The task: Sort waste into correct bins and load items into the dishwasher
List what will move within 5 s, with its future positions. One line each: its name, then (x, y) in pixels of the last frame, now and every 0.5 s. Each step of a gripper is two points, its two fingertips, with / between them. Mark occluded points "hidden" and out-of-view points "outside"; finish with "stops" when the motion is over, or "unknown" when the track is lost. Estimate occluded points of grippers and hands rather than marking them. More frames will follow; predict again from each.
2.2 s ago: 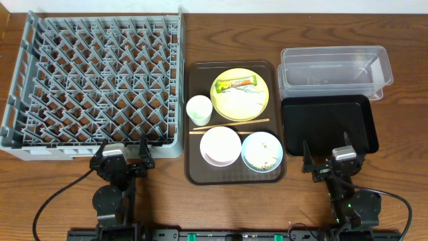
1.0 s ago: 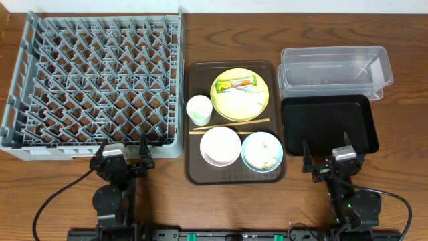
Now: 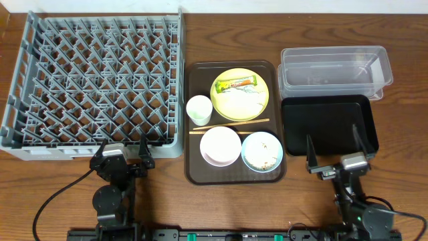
green and orange snack wrapper: (236, 84) (236, 84) (236, 84) (236, 84) (236, 84) (236, 84) (236, 84) (237, 81) (238, 73) hidden hidden
crumpled white napkin: (243, 100) (243, 100) (243, 100) (243, 100) (243, 100) (243, 100) (243, 100) (244, 98) (244, 94) (280, 72) (317, 58)
robot's right gripper: (311, 136)/(353, 126) (306, 114)/(348, 93) (283, 79)/(311, 53) (268, 65)/(292, 42) (237, 77)/(259, 52) (229, 81)/(248, 58) (228, 89)/(243, 72) (232, 98)/(243, 86) (238, 93)/(238, 93) (294, 30)/(294, 30) (341, 61)/(341, 61)

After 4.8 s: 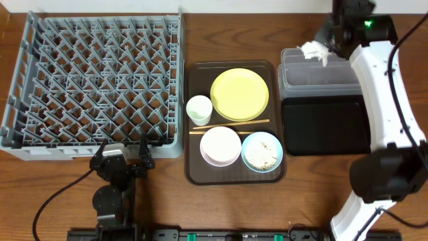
green and orange snack wrapper: hidden (334, 78) (340, 86) (342, 88) stops
crumpled white napkin: (316, 52) (318, 67) (319, 74) stops
light blue bowl: (261, 152) (261, 152) (261, 152) (261, 152) (261, 152) (261, 152) (261, 152) (261, 152) (261, 152) (262, 149) (268, 133)
robot's right gripper: (336, 43)/(336, 43) (336, 70)/(336, 70) (325, 52)/(340, 80) (310, 33)/(342, 45) (254, 80)/(285, 79) (243, 124)/(267, 119) (240, 165)/(254, 155) (240, 173)/(252, 161) (247, 170)/(248, 169) (251, 168)/(251, 168) (249, 144)/(249, 144)

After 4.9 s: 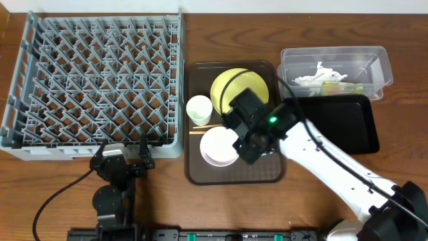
light blue bowl: (262, 136) (290, 120) (299, 118) (314, 112) (320, 110) (318, 112) (318, 112) (317, 112) (317, 112) (317, 111) (316, 108)
rice and food scraps: hidden (297, 120) hidden (322, 136) (323, 136) (325, 136) (325, 135) (325, 134) stops
robot's right gripper: (243, 149)/(243, 149) (274, 126)/(274, 126) (293, 121)/(293, 121) (314, 115)/(314, 115) (322, 111)/(322, 111) (320, 111)/(320, 111) (320, 111)/(320, 111) (320, 110)/(320, 110) (320, 108)/(320, 108) (318, 107)/(318, 107) (317, 106)/(317, 106)

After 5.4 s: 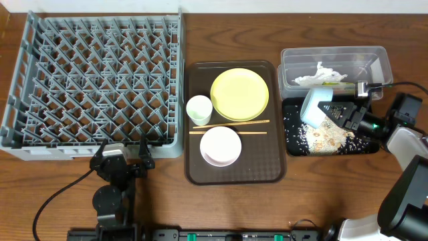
light blue bowl: (316, 106) (293, 112) (271, 118) (265, 133) (264, 146) (264, 152) stops
robot's right gripper: (318, 105)/(318, 105) (293, 105)/(293, 105) (256, 127)/(256, 127) (246, 146)/(246, 146) (244, 158)/(244, 158) (241, 163)/(246, 159) (216, 139)/(230, 127) (198, 85)/(216, 74) (195, 87)/(214, 78) (199, 94)/(217, 86) (199, 97)/(216, 90)

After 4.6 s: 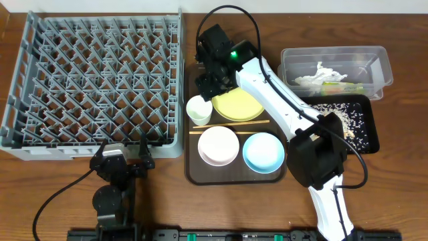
white cup: (199, 110) (199, 110) (199, 110) (199, 110) (201, 110) (209, 107) (224, 89) (232, 79) (235, 76) (235, 73) (235, 70)
robot's left gripper: (105, 137)/(139, 134) (105, 137)/(139, 134) (105, 137)/(139, 134) (105, 137)/(139, 134) (105, 137)/(139, 134) (105, 137)/(139, 134) (105, 137)/(139, 134) (105, 137)/(139, 134) (108, 136)/(142, 133) (119, 121)/(147, 118) (153, 92)/(169, 84)
robot's right gripper: (198, 95)/(216, 87) (200, 97)/(216, 91) (202, 100)/(217, 94) (203, 103)/(219, 96) (204, 107)/(218, 101) (212, 108)/(212, 108) (224, 95)/(224, 95) (244, 76)/(244, 76) (241, 76)/(241, 76) (239, 75)/(239, 75) (243, 69)/(243, 69)

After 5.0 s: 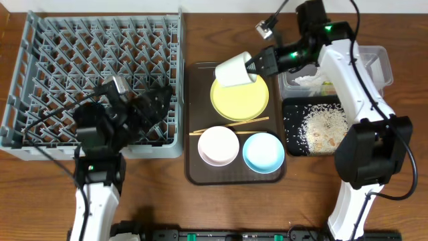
white cup: (235, 70) (241, 66) (240, 65) (231, 66) (207, 79) (194, 90) (192, 93) (191, 95) (188, 95) (179, 87) (164, 78)
robot's left gripper: (153, 92)/(169, 84) (172, 106)/(173, 85) (182, 102)/(179, 83) (188, 104)/(185, 91) (189, 106)/(186, 92) (189, 106)/(186, 92) (188, 104)/(185, 92) (188, 103)/(185, 91) (188, 101)/(185, 92) (186, 96)/(184, 88) (156, 83)/(155, 77)
robot's right gripper: (243, 69)/(243, 69) (246, 65)/(246, 65) (246, 63)/(246, 63) (233, 64)/(233, 64) (210, 74)/(210, 74) (194, 84)/(194, 84) (194, 88)/(194, 88) (192, 90)/(192, 90) (191, 92)/(191, 92) (191, 96)/(192, 90) (225, 74)/(237, 68)

